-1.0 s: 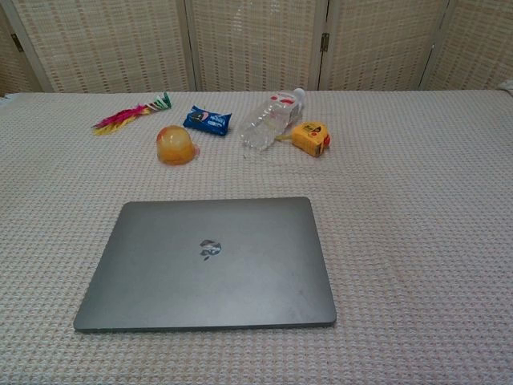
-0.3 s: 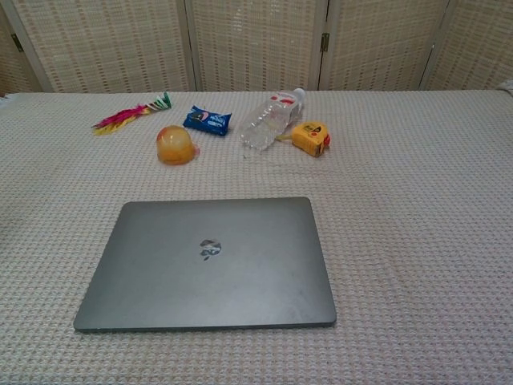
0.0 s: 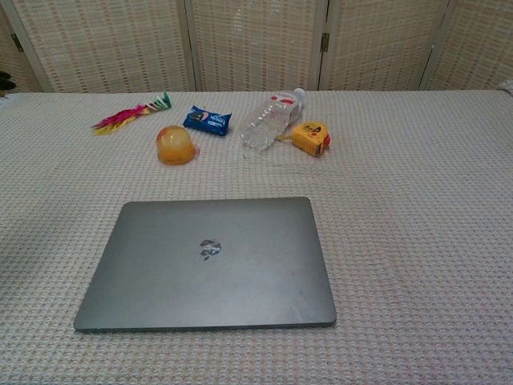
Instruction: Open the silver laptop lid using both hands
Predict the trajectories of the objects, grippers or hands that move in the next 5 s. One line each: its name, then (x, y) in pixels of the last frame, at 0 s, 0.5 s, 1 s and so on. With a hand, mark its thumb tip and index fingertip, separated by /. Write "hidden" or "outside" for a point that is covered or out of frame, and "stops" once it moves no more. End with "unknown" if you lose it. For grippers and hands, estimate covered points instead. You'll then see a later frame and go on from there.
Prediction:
silver laptop: (211, 263) (211, 263) (211, 263) (211, 263) (211, 263) (211, 259) (210, 241) (204, 214) (201, 206) (202, 203) (204, 199)
left robot hand: outside (79, 258)/(157, 147) (177, 310)/(266, 208) (215, 333)/(298, 235) (222, 341)/(299, 248) (218, 330)/(287, 245) (215, 292)/(269, 231) (199, 220)/(242, 172) (199, 168)/(237, 117) (202, 160)/(241, 110) (206, 153)/(245, 102)
right robot hand: outside outside outside outside outside outside outside outside (487, 219)/(416, 174) (358, 237)/(295, 218) (291, 245)/(236, 238)

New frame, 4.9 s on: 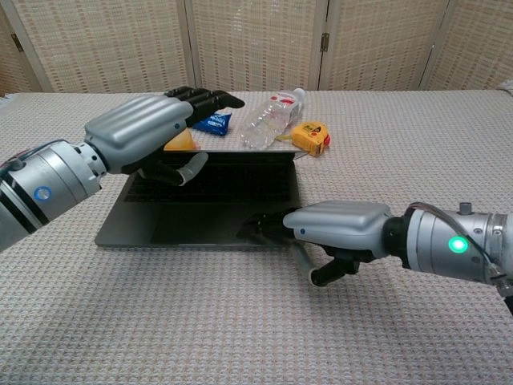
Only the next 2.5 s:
silver laptop: (204, 200) (204, 195) (201, 169) (198, 146) (196, 140) (196, 140)
left robot hand: (205, 155)/(244, 104) (210, 148)/(246, 95) (186, 110)/(209, 53) (145, 79)/(155, 23) (128, 73)/(130, 20) (123, 71)/(124, 17)
right robot hand: (293, 245)/(237, 237) (285, 248)/(233, 242) (281, 242)/(230, 237) (278, 241)/(228, 235) (277, 238)/(228, 232) (280, 232)/(230, 225)

